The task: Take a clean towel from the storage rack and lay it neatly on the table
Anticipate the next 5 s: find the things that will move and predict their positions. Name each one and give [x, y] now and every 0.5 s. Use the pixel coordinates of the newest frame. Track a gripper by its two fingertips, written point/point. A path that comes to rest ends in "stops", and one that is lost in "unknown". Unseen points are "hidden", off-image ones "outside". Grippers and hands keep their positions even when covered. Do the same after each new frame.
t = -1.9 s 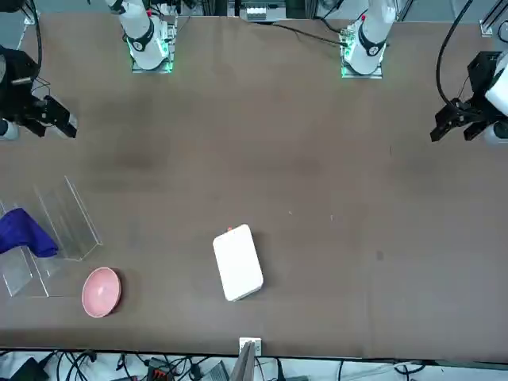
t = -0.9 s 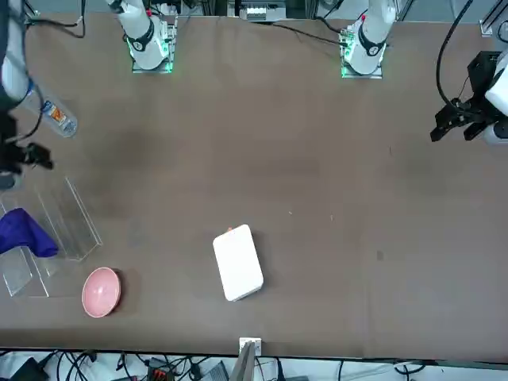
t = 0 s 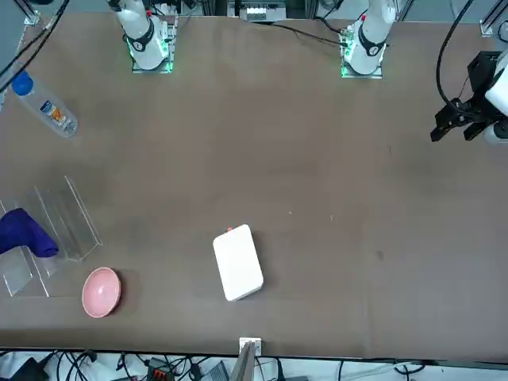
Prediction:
purple towel: [21, 233] [21, 233] [21, 233] [34, 222] [46, 212] [96, 197] [138, 185] [178, 174] [185, 179] [167, 189] [159, 191]
left gripper: outside outside outside outside [42, 196]/[40, 199] [75, 188]/[73, 191] [125, 170]/[124, 174] [162, 162]/[161, 166] [162, 173]/[161, 176] [137, 188]/[136, 191] [127, 193]/[126, 197]

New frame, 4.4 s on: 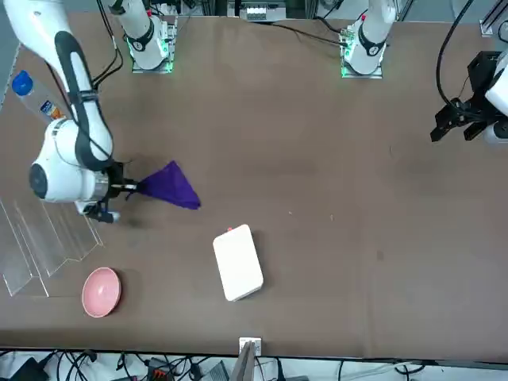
purple towel: [170, 188] [159, 191] stops
left gripper: [139, 186]/[138, 189] [129, 194]/[129, 197] [119, 193]/[118, 196] [109, 192]/[108, 196] [103, 185]/[102, 189] [104, 186]/[103, 190] [113, 191]/[112, 195] [125, 197]/[123, 201] [127, 200]/[125, 203] [129, 197]/[126, 203] [132, 196]/[128, 203]

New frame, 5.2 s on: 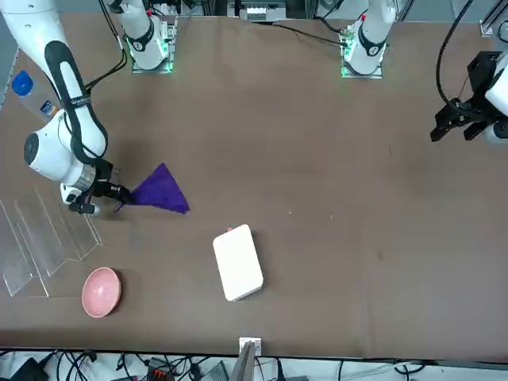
left gripper: [133, 197]/[129, 204] [133, 198]/[130, 204] [136, 200]/[134, 205] [139, 201]/[137, 205] [139, 202]/[138, 206] [137, 202]/[135, 206] [134, 202]/[133, 205] [133, 199]/[130, 205] [131, 197]/[128, 204] [146, 184]/[143, 190] [166, 168]/[163, 172]

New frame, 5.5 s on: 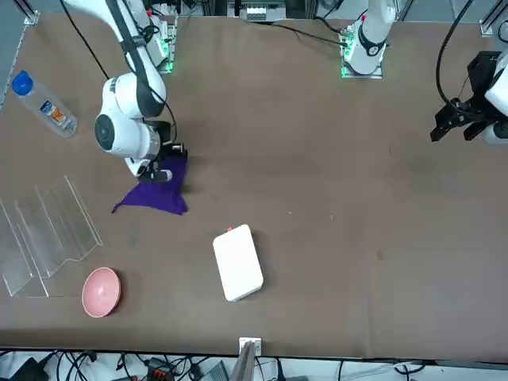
left gripper: [187, 152]/[184, 154] [190, 145]/[187, 148] [190, 154]/[187, 156] [187, 177]/[183, 180] [183, 200]/[180, 204] [185, 214]/[181, 219] [188, 216]/[184, 221] [189, 218]/[186, 221] [189, 217]/[186, 221] [187, 214]/[185, 217] [182, 201]/[180, 204]

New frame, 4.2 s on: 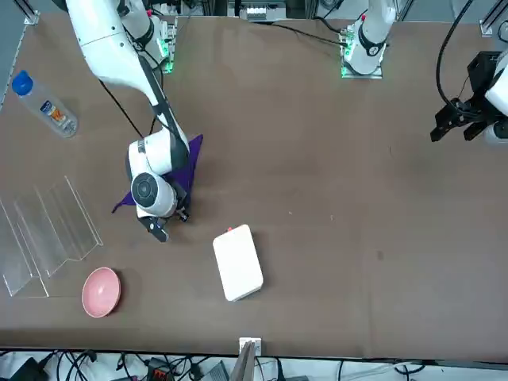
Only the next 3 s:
purple towel: [167, 181] [167, 181] [167, 179] [166, 177] [165, 175] [163, 169] [161, 164]
left gripper: [188, 217]/[186, 220] [187, 211]/[184, 214] [178, 191]/[176, 194] [170, 170]/[168, 174] [162, 150]/[160, 153] [156, 140]/[153, 143] [149, 130]/[147, 133]

